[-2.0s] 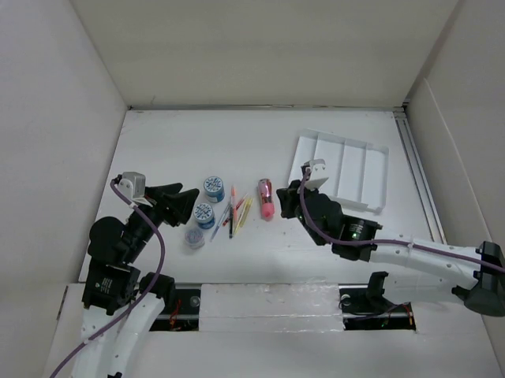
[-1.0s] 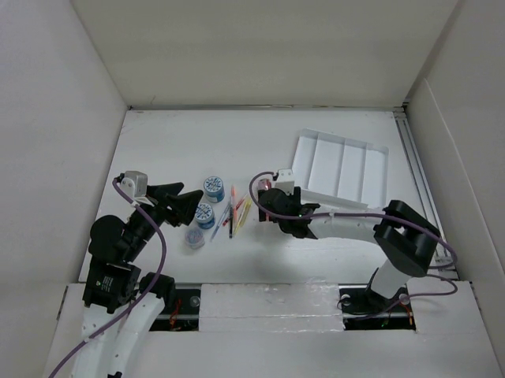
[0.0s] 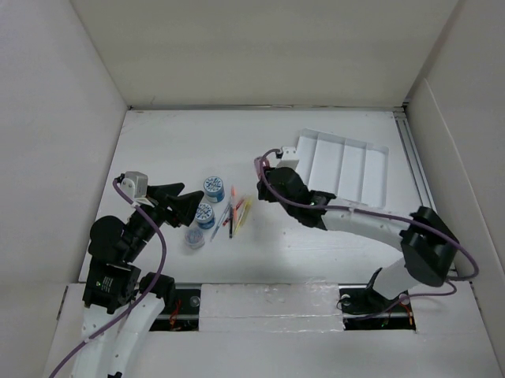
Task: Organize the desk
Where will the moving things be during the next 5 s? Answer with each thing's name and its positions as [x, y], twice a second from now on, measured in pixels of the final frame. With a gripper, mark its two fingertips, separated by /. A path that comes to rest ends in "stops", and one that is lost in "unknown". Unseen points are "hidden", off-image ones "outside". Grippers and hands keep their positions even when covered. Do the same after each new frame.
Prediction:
pink-capped tube: [263, 176] [307, 149] [302, 166] stops
blue jar with patterned lid: [214, 189] [214, 189] [214, 189] [214, 189] hidden hidden hidden [312, 146] [325, 153] stops
robot's left gripper: [184, 183]/[202, 190] [184, 183]/[202, 191] [186, 184]/[204, 191] [182, 182]/[200, 188] [150, 185]/[167, 179] [141, 187]/[158, 179] [143, 187]/[160, 180] [150, 184]/[168, 180] [154, 184]/[173, 181] stops
robot's right gripper: [259, 184]/[271, 183] [301, 153]/[312, 156] [297, 157]/[312, 162] [283, 158]/[283, 158] [207, 196]/[231, 188] [201, 188]/[224, 182] [212, 180]/[231, 177] [302, 128]/[319, 136] [327, 141]/[342, 151] [323, 136]/[343, 148] [233, 178]/[247, 176]

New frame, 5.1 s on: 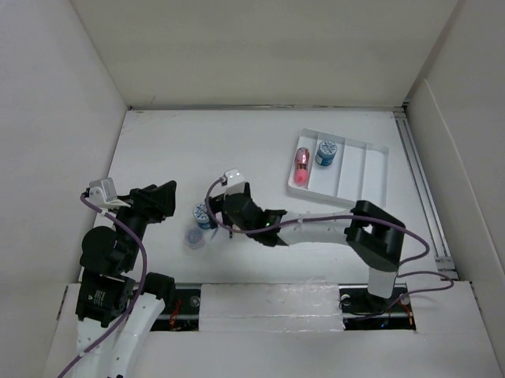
blue jar with patterned lid: [204, 216] [204, 216] hidden hidden [324, 171] [321, 179] stops
robot's right gripper: [209, 209]/[232, 199] [194, 214]/[217, 202] [197, 211]/[215, 203] [266, 148]/[284, 152] [323, 160]/[338, 170] [305, 164]/[322, 172] [207, 225]/[230, 212] [185, 244]/[206, 227] [192, 235]/[206, 225] [312, 136]/[327, 144] [349, 145]/[360, 157]

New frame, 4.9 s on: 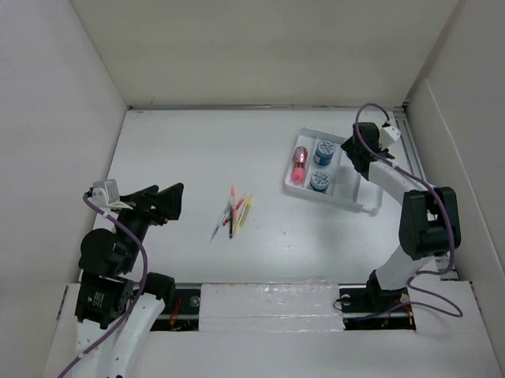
clear jar of paper clips: hidden [354, 154] [349, 158] [349, 158] [347, 157] [342, 154] [343, 153] [352, 157] [352, 159] hidden [351, 160]
robot's right gripper: [350, 145]/[361, 157] [354, 146]/[365, 159] [349, 146]/[363, 160] [347, 146]/[362, 160] [345, 150]/[358, 159] [348, 153]/[355, 163] [345, 144]/[349, 155] [352, 150]/[359, 164] [362, 150]/[370, 160] [342, 152]/[361, 166] [344, 148]/[364, 159]

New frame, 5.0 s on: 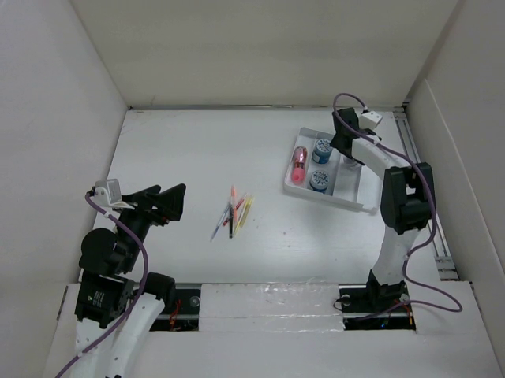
robot's right gripper: [344, 146]/[364, 158] [346, 151]/[363, 160] [349, 153]/[362, 160] [353, 153]/[362, 161] [358, 157]/[360, 159] [361, 163]/[363, 166] [274, 169]/[274, 169] [249, 210]/[261, 210] [242, 213]/[254, 213] [247, 212]/[255, 212] [257, 210]/[259, 210]

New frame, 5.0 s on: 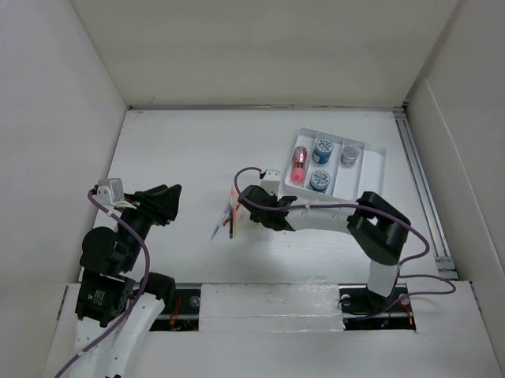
lemon yellow highlighter: [241, 217] [241, 217] [241, 217] [241, 217] [240, 216] [237, 215] [237, 215] [239, 216] [275, 204] [337, 176] [364, 166]
robot's right gripper: [257, 210]/[259, 210] [330, 163]/[332, 164] [373, 174]/[374, 175] [374, 173]/[378, 176] [331, 161]/[331, 161] [244, 214]/[251, 213] [245, 209]/[254, 209] [242, 206]/[251, 206] [264, 206]/[264, 206] [344, 167]/[344, 167] [373, 158]/[373, 159]

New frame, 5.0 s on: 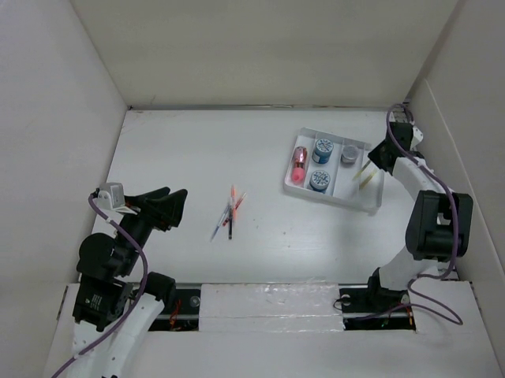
lemon yellow highlighter: [365, 165] [371, 180] [373, 185] stops
robot's left gripper: [168, 187]/[184, 189] [168, 187]/[185, 189] [168, 187]/[185, 189] [171, 180]/[181, 180] [186, 178]/[192, 177] [182, 160]/[195, 157] [189, 152]/[205, 147] [177, 158]/[195, 154] [184, 166]/[202, 164] [189, 167]/[207, 166] [189, 167]/[207, 166]
robot's right gripper: [373, 158]/[373, 159] [375, 172]/[379, 175] [362, 145]/[371, 153] [250, 194]/[250, 194] [241, 199]/[244, 198] [244, 192]/[250, 191] [244, 197]/[248, 196] [244, 194]/[244, 194] [257, 186]/[257, 186] [252, 190]/[252, 190] [241, 197]/[241, 197]

